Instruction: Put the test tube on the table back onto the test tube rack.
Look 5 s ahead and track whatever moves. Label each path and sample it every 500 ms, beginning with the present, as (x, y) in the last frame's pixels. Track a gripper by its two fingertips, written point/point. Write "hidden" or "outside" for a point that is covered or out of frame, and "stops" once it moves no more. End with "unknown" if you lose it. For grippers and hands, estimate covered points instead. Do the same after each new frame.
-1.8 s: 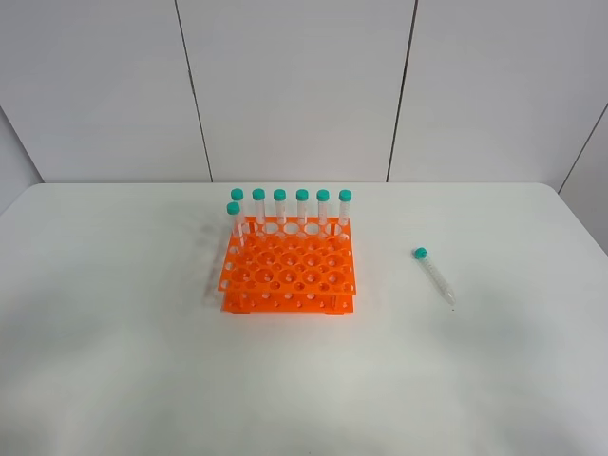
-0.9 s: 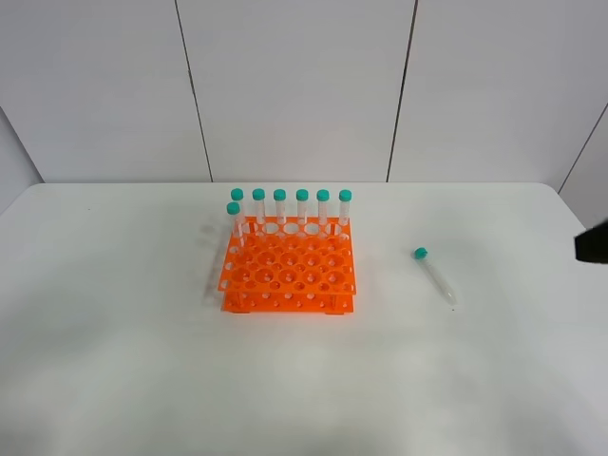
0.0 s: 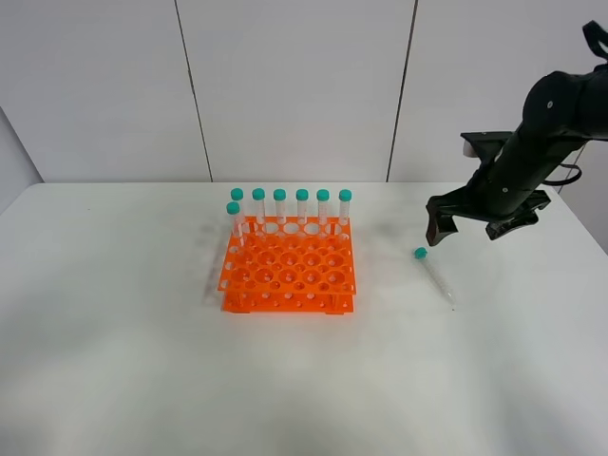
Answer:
clear test tube with green cap: (435, 276) (435, 276) (435, 276) (442, 233) (406, 202) (366, 199) (348, 194) (326, 190) (316, 183) (313, 178) (313, 178)
left gripper: outside outside outside outside outside outside outside (167, 142)/(122, 178) (250, 120)/(212, 163) (316, 114)/(277, 157) (310, 124)/(283, 153)
right gripper: (431, 244)/(492, 237) (418, 284)/(473, 279) (432, 290)/(458, 287) (444, 252)/(454, 251) (411, 223)/(420, 228) (374, 220)/(384, 230) (355, 216)/(365, 226) (333, 210)/(343, 222) (322, 203)/(332, 215) (318, 198)/(328, 210) (318, 197)/(327, 209)

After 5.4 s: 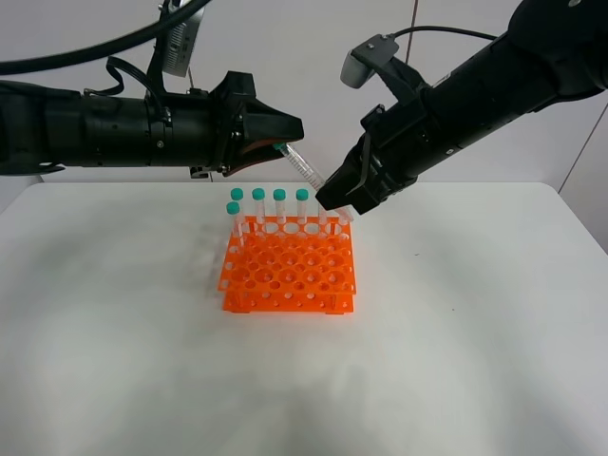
clear test tube with green cap: (313, 178) (313, 178) (312, 177) (312, 177) (312, 177) (312, 177) (313, 177) (315, 177) (309, 174) (247, 160) (210, 163)
left gripper: (302, 131)/(286, 148) (299, 132)/(284, 147) (299, 132)/(284, 147) (299, 132)/(284, 147) (299, 132)/(284, 147) (300, 132)/(285, 147) (300, 132)/(285, 147) (303, 132)/(287, 147) (296, 126)/(279, 142) (242, 116)/(228, 128) (216, 123)/(208, 139)
right gripper: (317, 197)/(327, 209) (311, 199)/(328, 210) (334, 189)/(361, 189) (433, 168)/(460, 153) (537, 205)/(564, 190) (576, 343)/(601, 347) outside outside outside outside outside

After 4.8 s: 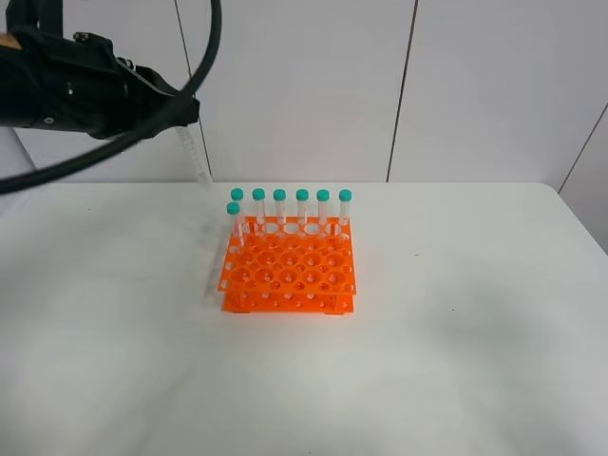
clear test tube with green cap: (193, 149) (242, 191) (263, 213) (260, 208) (256, 203) (260, 207) (261, 210) (260, 214) (259, 218) (259, 225) (259, 234)
left gripper: (198, 109)/(185, 117) (251, 151)/(252, 177) (277, 178)/(286, 198) (274, 172)/(284, 193) (268, 168)/(279, 190) (274, 174)/(285, 192) (275, 179)/(286, 196) (274, 183)/(285, 201) (272, 187)/(283, 205) (273, 196)/(284, 214) (273, 205)/(285, 223)

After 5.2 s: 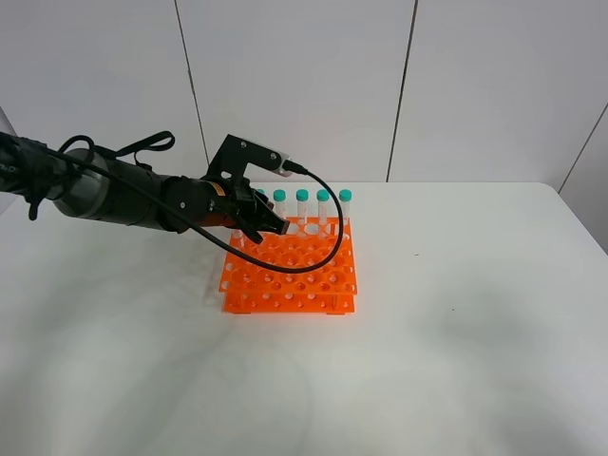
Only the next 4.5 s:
left gripper: (273, 208)/(285, 226) (274, 207)/(285, 226) (279, 199)/(286, 220) (266, 176)/(259, 193) (211, 206)/(151, 203) (138, 242)/(70, 247) (78, 264)/(0, 263) outside outside outside

